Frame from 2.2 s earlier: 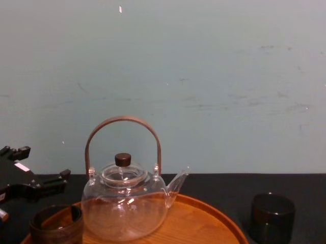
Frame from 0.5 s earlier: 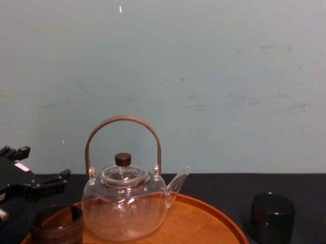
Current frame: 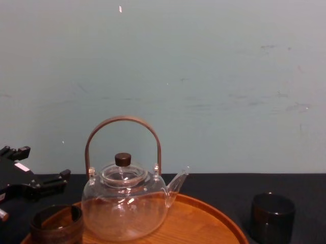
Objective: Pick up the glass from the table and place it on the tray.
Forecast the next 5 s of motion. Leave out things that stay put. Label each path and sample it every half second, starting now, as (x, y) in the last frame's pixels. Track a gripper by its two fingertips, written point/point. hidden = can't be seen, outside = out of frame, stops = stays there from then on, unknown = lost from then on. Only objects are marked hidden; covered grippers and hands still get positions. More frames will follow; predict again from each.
dark tinted glass: hidden hidden hidden (293, 199) (249, 206) (205, 213) (195, 227) (186, 237) (180, 243) (177, 243) hidden
right gripper: outside outside outside (276, 199)/(303, 171) (231, 208)/(258, 177) (186, 218)/(212, 183) (177, 234)/(199, 204) (169, 243)/(190, 223) (164, 243)/(185, 238) (164, 243)/(184, 243) (163, 243)/(184, 243)

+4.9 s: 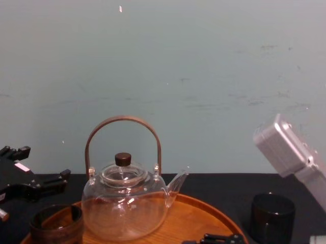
right gripper: (164, 243)/(184, 243) (163, 243)/(185, 243) (162, 243)/(185, 243) (187, 243)/(208, 240) (218, 243)/(236, 234) (250, 243)/(264, 229) (270, 230)/(294, 211) (285, 219)/(317, 199) (278, 219)/(310, 202) (269, 217)/(300, 201) (261, 217)/(292, 201)

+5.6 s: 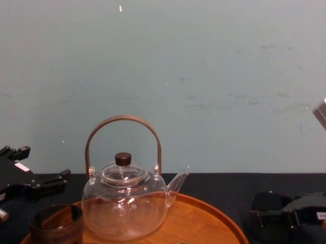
dark tinted glass: (273, 218) (273, 218) (273, 217) (274, 203) (265, 184) (246, 184) (227, 184) (220, 196) (212, 207) (204, 219) (205, 223)
right gripper: (252, 218)/(282, 202) (252, 217)/(281, 202) (253, 216)/(281, 201) (254, 202)/(282, 187) (246, 184)/(274, 167) (227, 185)/(254, 166) (208, 186)/(233, 164) (201, 198)/(225, 176) (193, 210)/(217, 188) (186, 223)/(209, 200) (186, 227)/(209, 204)

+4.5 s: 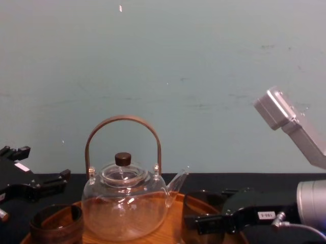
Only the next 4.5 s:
dark tinted glass: (204, 219) (205, 223) (204, 226) stops
right gripper: (186, 223)/(209, 200) (186, 227)/(209, 204) (185, 229)/(210, 205) (185, 229)/(210, 205) (201, 224)/(224, 198) (236, 218)/(259, 193) (275, 196)/(301, 177) (297, 179)/(323, 161) (301, 184)/(325, 165) (302, 192)/(325, 171)

